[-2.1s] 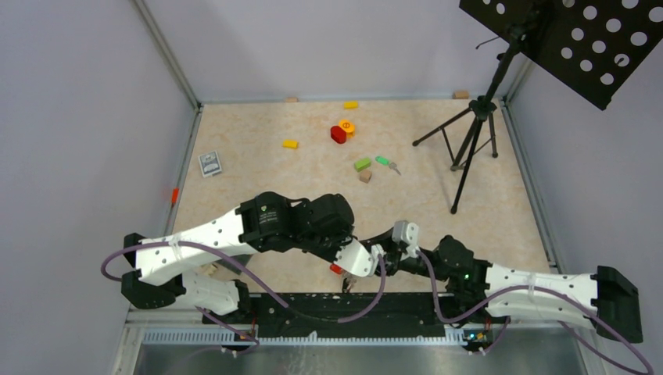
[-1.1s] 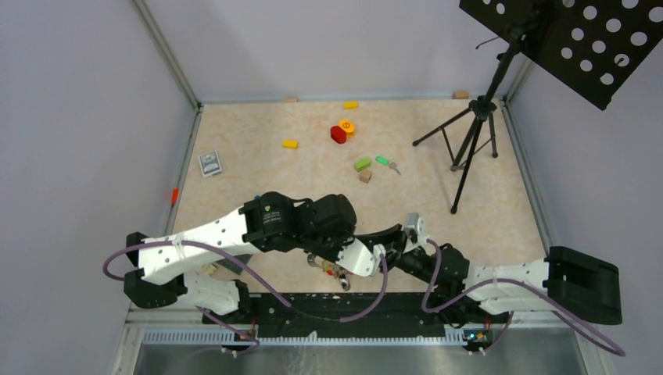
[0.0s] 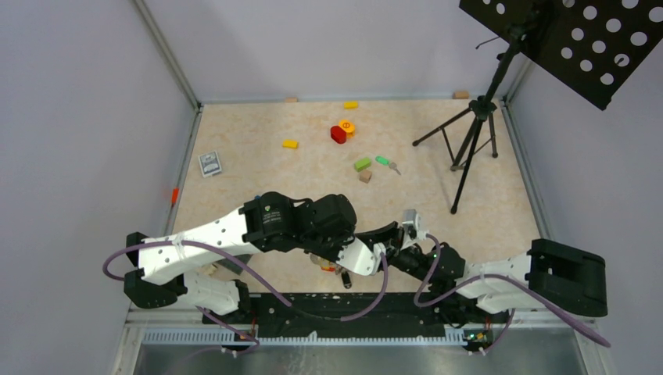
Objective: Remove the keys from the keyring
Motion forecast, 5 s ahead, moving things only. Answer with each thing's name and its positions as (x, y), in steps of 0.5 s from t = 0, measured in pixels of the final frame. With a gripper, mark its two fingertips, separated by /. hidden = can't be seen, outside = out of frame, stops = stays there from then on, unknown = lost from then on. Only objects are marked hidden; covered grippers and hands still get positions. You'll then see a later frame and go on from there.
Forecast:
large metal keyring with keys: (338, 264) (340, 264) (342, 264) (344, 261) (345, 260) hidden hidden hidden (337, 252) (334, 249) (332, 248)
robot's left gripper: (335, 238)/(335, 238) (335, 238)/(335, 238) (334, 234)/(334, 234) (337, 228)/(337, 228) (337, 226)/(337, 226) (335, 223)/(335, 223) (330, 204)/(330, 204) (336, 197)/(336, 197) (339, 203)/(339, 203) stops
robot's right gripper: (345, 242)/(347, 235) (343, 245)/(345, 239) (349, 242)/(350, 236) (346, 245)/(348, 238) (345, 248)/(347, 241) (350, 243)/(351, 236) (355, 239)/(357, 232) (353, 235)/(356, 225) (352, 243)/(354, 230) (340, 239)/(342, 228) (338, 235)/(339, 227)

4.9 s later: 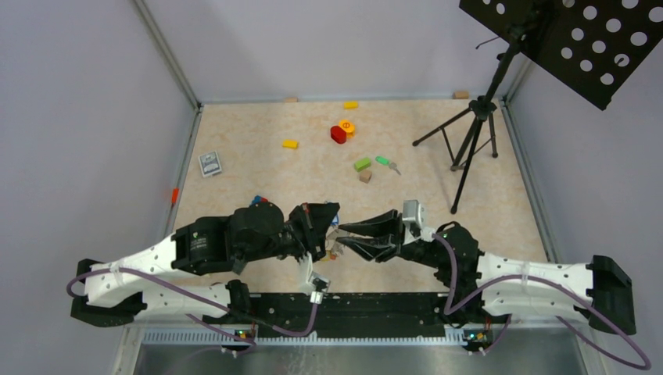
large metal keyring with keys: (331, 247) (334, 257) (332, 249) (338, 252) (343, 246) (342, 246) (346, 250) (355, 246) (362, 246) (364, 244) (378, 243)
key with blue tag: (335, 221) (335, 221) (334, 221) (334, 219) (334, 219) (334, 222) (335, 226) (340, 231) (348, 235) (360, 231) (373, 231)
robot's left gripper: (339, 207)/(339, 207) (338, 208)/(338, 208) (338, 208)/(338, 208) (336, 205)/(336, 205) (335, 206)/(335, 206) (335, 208)/(335, 208) (337, 214)/(337, 214) (342, 221)/(342, 221) (350, 230)/(349, 233) (354, 229)/(348, 245) (349, 226)/(348, 262)
robot's right gripper: (338, 235)/(340, 227) (334, 235)/(335, 229) (334, 227)/(334, 225) (337, 223)/(337, 223) (340, 219)/(340, 219) (345, 216)/(345, 216) (348, 220)/(348, 220) (353, 220)/(353, 220) (358, 221)/(358, 221) (369, 214)/(369, 214) (379, 218)/(379, 218)

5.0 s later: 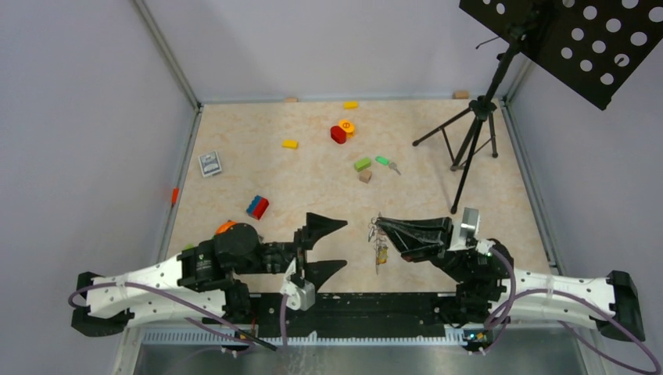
large metal keyring with keys: (378, 243) (370, 264) (367, 271) (368, 274) (369, 275) (370, 273) (369, 269) (369, 269) (369, 275) (366, 275) (363, 267)
key with blue tag: (373, 231) (365, 255) (363, 265) (365, 268) (365, 268) (366, 266) (366, 264) (367, 264) (368, 267) (364, 268) (361, 261)
robot's left gripper: (349, 225)/(348, 262) (362, 243)/(362, 265) (348, 229)/(351, 265) (349, 232)/(351, 268) (355, 248)/(354, 278) (361, 248)/(361, 257) (370, 250)/(370, 261) (370, 250)/(370, 260) (372, 256)/(372, 256) (368, 258)/(368, 258) (365, 254)/(365, 254)
robot's right gripper: (379, 218)/(379, 218) (371, 243)/(371, 243) (372, 254)/(372, 254) (371, 271)/(371, 271) (373, 271)/(373, 271) (372, 254)/(372, 254) (371, 253)/(371, 253) (370, 254)/(370, 254) (371, 254)/(371, 254) (373, 257)/(373, 252) (371, 257)/(372, 244)

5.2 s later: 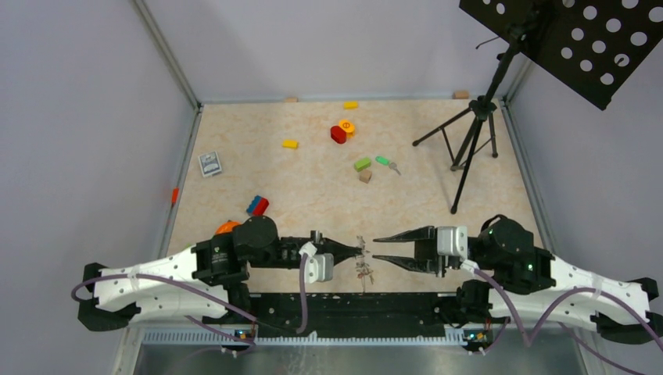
robot's left gripper: (363, 251)/(363, 251) (362, 252)/(362, 252) (362, 253)/(362, 253) (365, 250)/(365, 250) (364, 245)/(364, 256) (364, 245)/(364, 257) (368, 245)/(368, 256) (367, 247)/(367, 251) (367, 250)/(367, 253) (359, 237)/(361, 254) (363, 234)/(365, 253)
robot's right gripper: (372, 253)/(372, 242) (361, 258)/(361, 249) (362, 252)/(362, 252) (366, 249)/(366, 249) stops

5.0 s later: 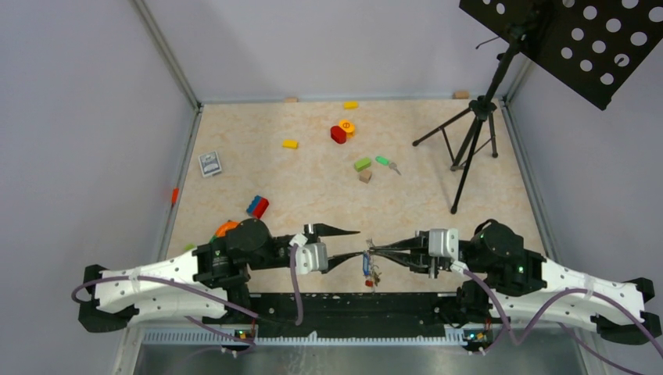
robot's left gripper: (361, 233)/(364, 252) (369, 242)/(369, 261) (370, 245)/(370, 259) (372, 247)/(372, 260) (372, 247)/(372, 259) (374, 250)/(374, 256) (375, 254)/(375, 254) (373, 254)/(373, 254) (367, 255)/(367, 255) stops

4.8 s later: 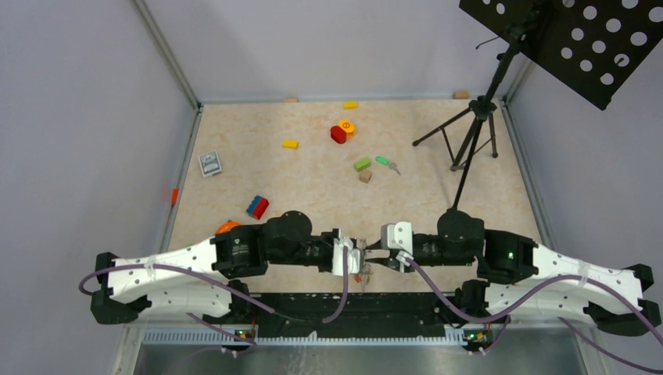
key with blue tag: (357, 257) (358, 256) (358, 256) (359, 254) (360, 252) (361, 249) (364, 244) (368, 245) (369, 247) (367, 249) (366, 252)
robot's right gripper: (365, 257)/(365, 249) (365, 253)/(365, 250) (365, 252)/(365, 252) (365, 249)/(365, 249) stops

